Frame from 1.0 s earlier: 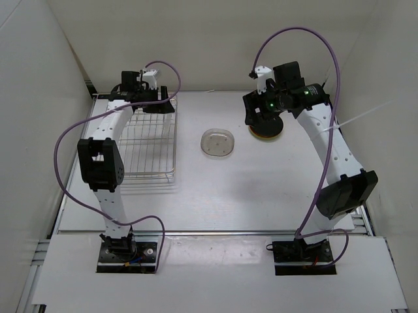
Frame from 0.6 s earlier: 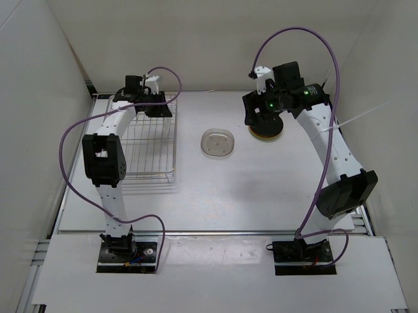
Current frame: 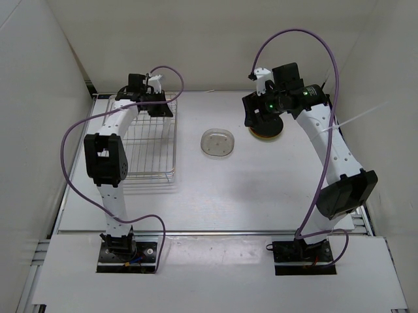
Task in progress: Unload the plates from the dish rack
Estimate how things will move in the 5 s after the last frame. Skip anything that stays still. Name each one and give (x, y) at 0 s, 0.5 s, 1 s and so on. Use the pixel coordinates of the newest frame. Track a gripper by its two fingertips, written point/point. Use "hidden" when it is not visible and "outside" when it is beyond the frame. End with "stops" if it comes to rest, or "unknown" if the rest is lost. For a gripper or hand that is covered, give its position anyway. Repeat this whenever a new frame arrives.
clear glass plate: (166, 127) (186, 118) (211, 116) (219, 131) (227, 126) (228, 127) (228, 126) (231, 123) (228, 127) (220, 131) (218, 134)
robot's left gripper: (173, 116)/(173, 116) (171, 96)/(171, 96) (215, 141)/(216, 141) (223, 148)/(223, 148) (228, 148)/(228, 148) (229, 150)/(229, 150) (228, 146)/(225, 156) (193, 144)/(193, 168) (134, 123)/(151, 141) (134, 127)/(151, 145) (135, 129)/(152, 147)
robot's right gripper: (246, 124)/(262, 115) (251, 120)/(267, 112) (253, 105)/(270, 97) (247, 115)/(260, 109) (243, 122)/(251, 118) (243, 122)/(243, 122) (244, 122)/(244, 122) (247, 110)/(247, 110) (244, 119)/(244, 119) (230, 122)/(230, 122) (230, 123)/(230, 123)

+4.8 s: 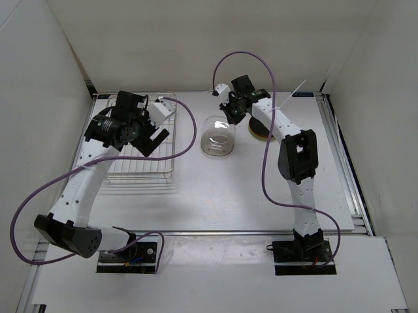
clear glass plate: (218, 133) (219, 134) (217, 138) (215, 145) stops
robot's left gripper: (135, 129)/(152, 147) (135, 130)/(152, 148) (135, 130)/(152, 148) (135, 132)/(152, 150) (129, 130)/(148, 145) (109, 121)/(132, 126) (105, 121)/(128, 122) (106, 119)/(129, 120) (107, 118)/(130, 118) (97, 118)/(120, 117) (95, 118)/(118, 116)
robot's right gripper: (230, 122)/(230, 122) (230, 124)/(230, 124) (227, 126)/(228, 125) (225, 132)/(231, 124) (224, 128)/(238, 116) (262, 107)/(284, 101) (281, 117)/(304, 114) (281, 118)/(304, 115) (283, 117)/(307, 115) (313, 121)/(337, 125) (313, 122)/(337, 126)

